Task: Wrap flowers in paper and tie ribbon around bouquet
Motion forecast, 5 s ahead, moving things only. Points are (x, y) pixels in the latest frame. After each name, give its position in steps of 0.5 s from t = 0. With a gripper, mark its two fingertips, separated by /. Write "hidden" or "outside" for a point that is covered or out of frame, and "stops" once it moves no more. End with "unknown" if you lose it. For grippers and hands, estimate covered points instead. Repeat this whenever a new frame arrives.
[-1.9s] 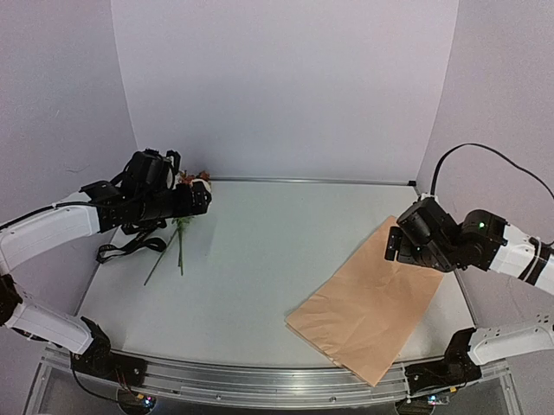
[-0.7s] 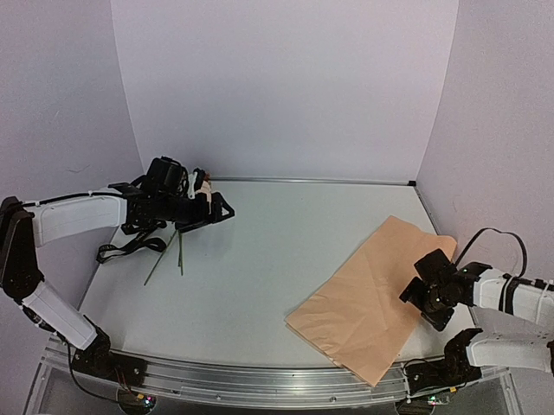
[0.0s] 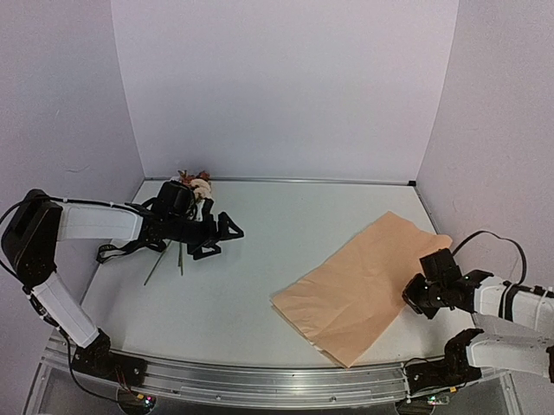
peach and beige wrapping paper: (359, 287) (318, 281) (290, 277) (272, 273) (266, 269) (257, 265) (245, 265) (241, 267) (241, 267) (242, 265) (246, 259)
left gripper: (243, 235)/(196, 259) (236, 254)/(188, 276) (217, 277)/(170, 298) (205, 291)/(162, 311) (205, 289)/(175, 304) (202, 282)/(197, 286) (233, 252)/(230, 256) (251, 244)/(248, 247) (256, 245)/(253, 248) (245, 236)/(237, 244) (214, 215)/(193, 236)
right gripper: (403, 297)/(408, 303) (365, 269)/(370, 273) (337, 267)/(341, 273) (319, 266)/(321, 273) (311, 264)/(313, 270) (299, 260)/(300, 265) (283, 256)/(308, 276) (273, 249)/(313, 273) (259, 250)/(284, 266) (253, 255)/(258, 264) (268, 259)/(271, 265)

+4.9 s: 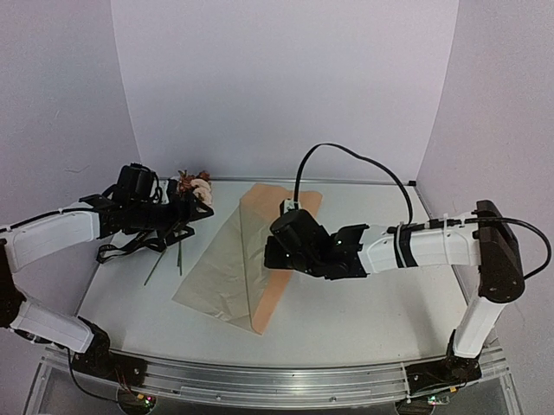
peach and beige wrapping paper: (245, 259) (251, 257) (258, 255) (296, 238) (294, 254) (292, 257) (292, 258) (292, 258) (282, 258) stops
left gripper: (213, 213)/(193, 233) (223, 233)/(193, 256) (233, 252)/(192, 278) (232, 255)/(191, 281) (232, 253)/(191, 277) (230, 257)/(185, 277) (227, 247)/(182, 271) (225, 238)/(180, 265) (231, 240)/(186, 265) (215, 244)/(171, 268) (204, 250)/(164, 272)
right gripper: (266, 259)/(268, 265) (286, 259)/(288, 265) (306, 259)/(308, 265) (358, 299)/(364, 304) (353, 310)/(365, 317) (364, 305)/(407, 321) (372, 311)/(397, 322) (379, 318)/(384, 323) (343, 316)/(377, 334) (338, 280)/(381, 298) (324, 260)/(358, 272)

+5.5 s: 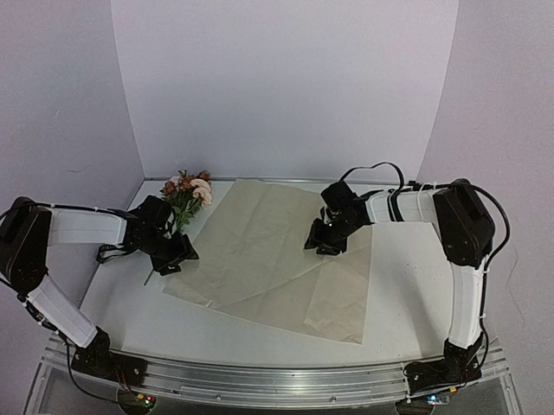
peach and beige wrapping paper: (280, 260) (291, 267) (292, 270) (293, 272) (293, 268) (294, 264) (296, 262) (291, 263) stops
left gripper: (198, 258)/(162, 275) (206, 254)/(169, 268) (204, 271)/(165, 287) (200, 290)/(160, 308) (204, 273)/(167, 291) (205, 258)/(171, 276) (203, 247)/(171, 263) (197, 251)/(164, 266) (189, 241)/(153, 258) (185, 217)/(156, 226) (183, 222)/(167, 227)
right gripper: (305, 248)/(327, 254) (332, 261)/(351, 271) (328, 267)/(352, 282) (323, 272)/(352, 291) (336, 269)/(370, 289) (343, 275)/(378, 294) (338, 294)/(374, 311) (328, 303)/(362, 320) (321, 290)/(362, 311) (321, 270)/(364, 287) (322, 274)/(364, 291)

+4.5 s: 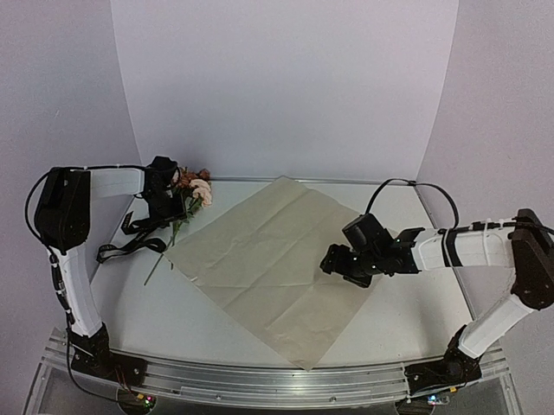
orange rose sprig: (181, 199) (179, 197) (177, 194) (173, 186) (172, 170) (195, 167) (224, 178) (265, 191) (301, 203) stops
pale pink flower stem: (176, 206) (175, 205) (173, 201) (168, 193) (167, 177) (191, 175) (219, 186) (260, 199) (298, 210) stops
peach flower stem: (188, 214) (185, 211) (181, 204) (176, 186) (176, 169) (199, 168) (226, 177) (267, 194) (304, 210) (305, 214) (306, 217)
left gripper: (185, 217)/(156, 226) (183, 222)/(167, 227) (179, 220)/(172, 222) (171, 204)/(165, 205) (168, 190)/(162, 192) (191, 192)/(185, 196) (221, 204)/(215, 207) (263, 219)/(257, 223) (298, 234)/(291, 238) (280, 248)/(272, 252) (262, 262)/(254, 266)
right gripper: (321, 270)/(364, 287) (322, 274)/(364, 291) (322, 280)/(364, 294) (321, 291)/(361, 299) (315, 300)/(358, 302) (309, 312)/(354, 313) (307, 325)/(354, 325) (317, 298)/(365, 305) (327, 262)/(374, 277) (316, 254)/(356, 268) (305, 246)/(338, 258)

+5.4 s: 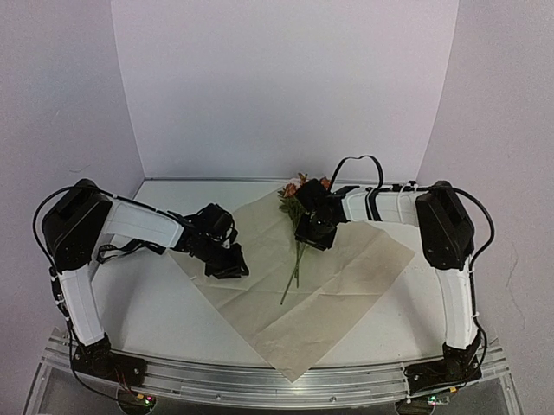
peach flower stem: (307, 220) (308, 220) (308, 220) (308, 220) (308, 220) (307, 220) (308, 222) (305, 211) (302, 199) (306, 206) (319, 214)
left gripper: (248, 273)/(240, 277) (243, 277)/(235, 280) (237, 280)/(229, 284) (232, 284)/(224, 287) (230, 284)/(222, 287) (226, 284)/(218, 287) (219, 289)/(211, 292) (216, 290)/(208, 294) (214, 290)/(207, 294) (214, 289)/(206, 292) (217, 280)/(208, 284)
right gripper: (296, 239)/(324, 250) (296, 239)/(323, 250) (295, 238)/(323, 249) (295, 238)/(322, 249) (296, 239)/(321, 251) (294, 237)/(317, 251) (293, 242)/(313, 253) (294, 232)/(308, 240) (297, 222)/(304, 225) (302, 229)/(309, 231) (313, 230)/(320, 233)

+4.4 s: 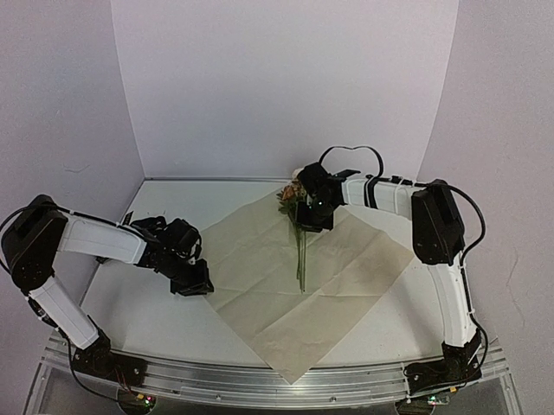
peach flower stem: (304, 204) (317, 212) (326, 218) (325, 219) (322, 215) (315, 205) (318, 205) (330, 215) stops
left gripper: (214, 290)/(206, 294) (216, 282)/(208, 285) (218, 275)/(209, 279) (218, 273)/(209, 277) (216, 273)/(208, 277) (215, 276)/(206, 280) (214, 277)/(205, 281) (214, 277)/(205, 281) (214, 277)/(205, 281) (213, 283)/(205, 287) (212, 288)/(205, 293)
right gripper: (300, 228)/(307, 231) (311, 230)/(318, 232) (318, 233)/(325, 235) (317, 239)/(324, 241) (313, 238)/(321, 241) (308, 230)/(315, 232) (309, 226)/(317, 228) (317, 226)/(329, 228) (313, 223)/(335, 230) (315, 268)/(343, 287) (317, 313)/(351, 343)

